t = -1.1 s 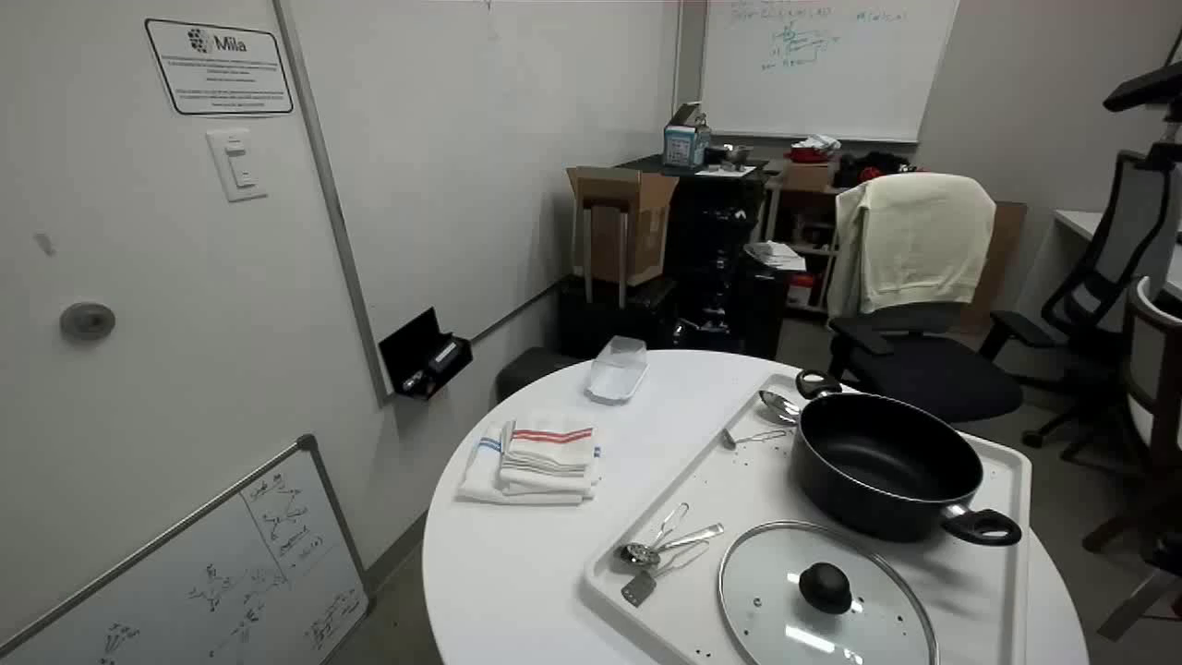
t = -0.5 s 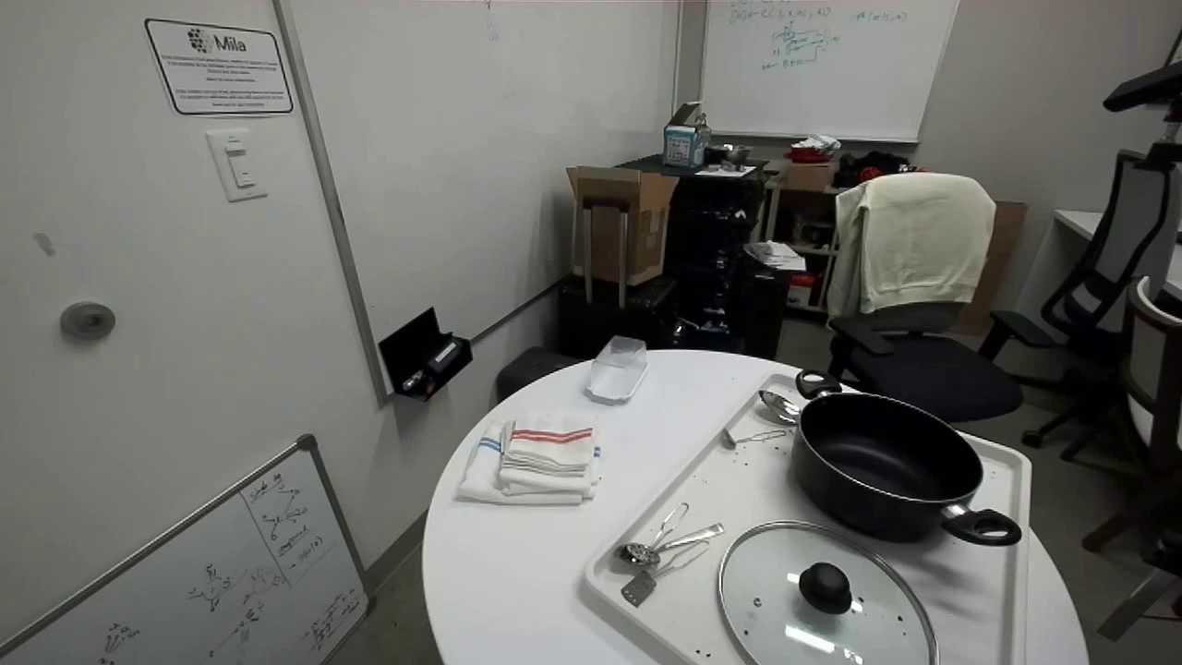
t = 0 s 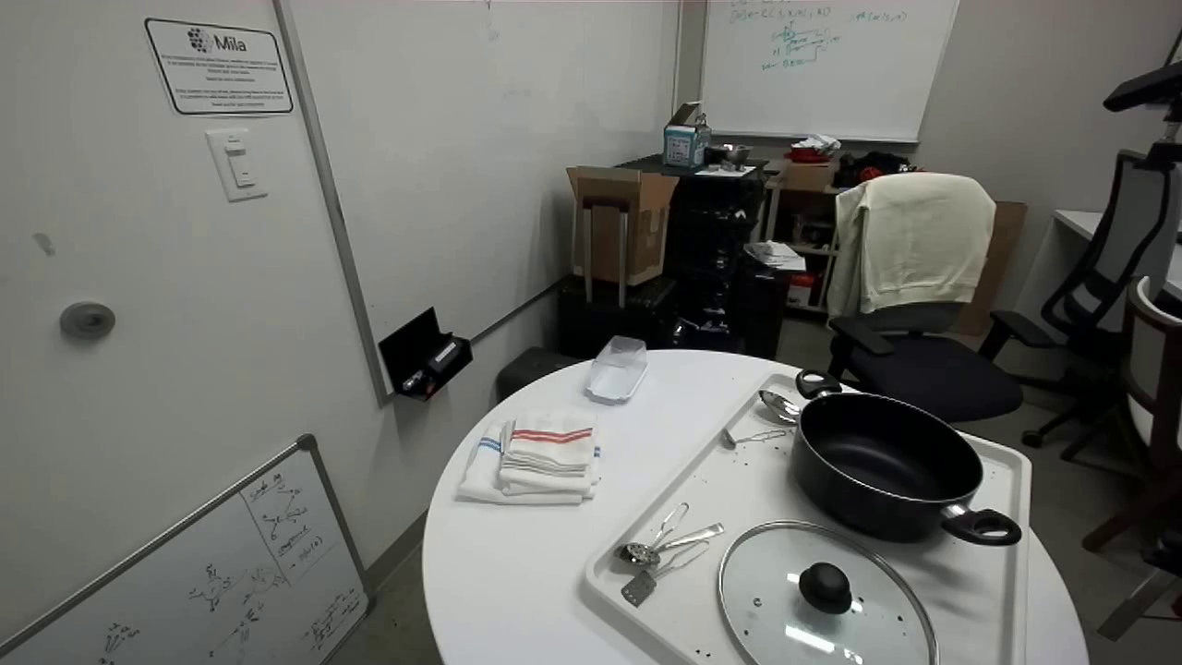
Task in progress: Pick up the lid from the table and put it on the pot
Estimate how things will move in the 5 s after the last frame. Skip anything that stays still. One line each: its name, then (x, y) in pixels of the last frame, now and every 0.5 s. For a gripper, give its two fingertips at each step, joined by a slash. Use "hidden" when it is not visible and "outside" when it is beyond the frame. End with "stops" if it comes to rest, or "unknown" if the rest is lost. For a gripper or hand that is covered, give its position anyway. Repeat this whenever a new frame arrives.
gripper: outside outside outside (1044, 370)/(1033, 401) (941, 444)/(928, 488) (880, 502)/(864, 552) (844, 532)/(829, 588) (833, 550)/(818, 607) (820, 563)/(811, 599) (813, 559)/(804, 588) (817, 553)/(808, 582)

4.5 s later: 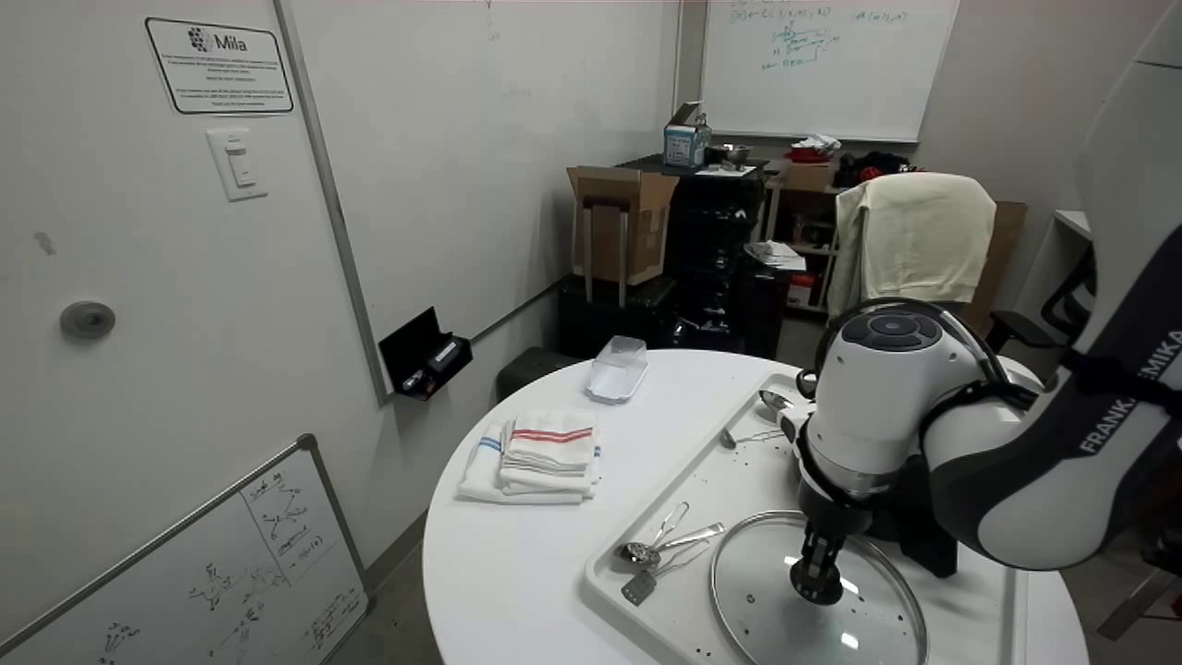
glass lid with black knob: (818, 595) (827, 583) (844, 561) (872, 521) (898, 482) (914, 451) (915, 437) (906, 435) (896, 438) stops
gripper: (813, 559)/(804, 589) (818, 551)/(809, 580) (836, 517)/(826, 544) (866, 473)/(854, 495) (899, 442)/(883, 458) (920, 416)/(899, 426) (926, 403)/(902, 411) (911, 405)/(885, 411) (901, 410)/(876, 415) stops

